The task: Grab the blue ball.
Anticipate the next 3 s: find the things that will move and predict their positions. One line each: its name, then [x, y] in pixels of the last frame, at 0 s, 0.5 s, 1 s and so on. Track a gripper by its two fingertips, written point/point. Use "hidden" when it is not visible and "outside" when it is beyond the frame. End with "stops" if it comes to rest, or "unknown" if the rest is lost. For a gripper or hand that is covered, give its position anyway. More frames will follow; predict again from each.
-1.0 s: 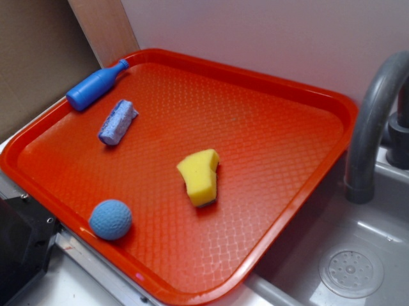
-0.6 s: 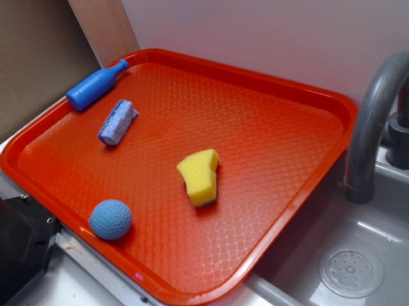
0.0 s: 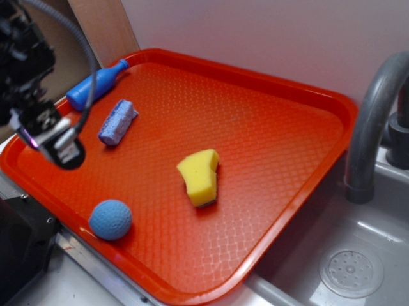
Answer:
blue dimpled ball: [111, 219] [111, 219] [111, 219] [113, 221] [118, 224] [103, 201] [94, 188]
robot's right gripper: [57, 138]/[77, 148] [57, 159]/[73, 178] [58, 159]/[73, 177] [103, 193]/[123, 220] [126, 212]/[141, 239] [120, 215]/[132, 232] [62, 117]/[86, 127]

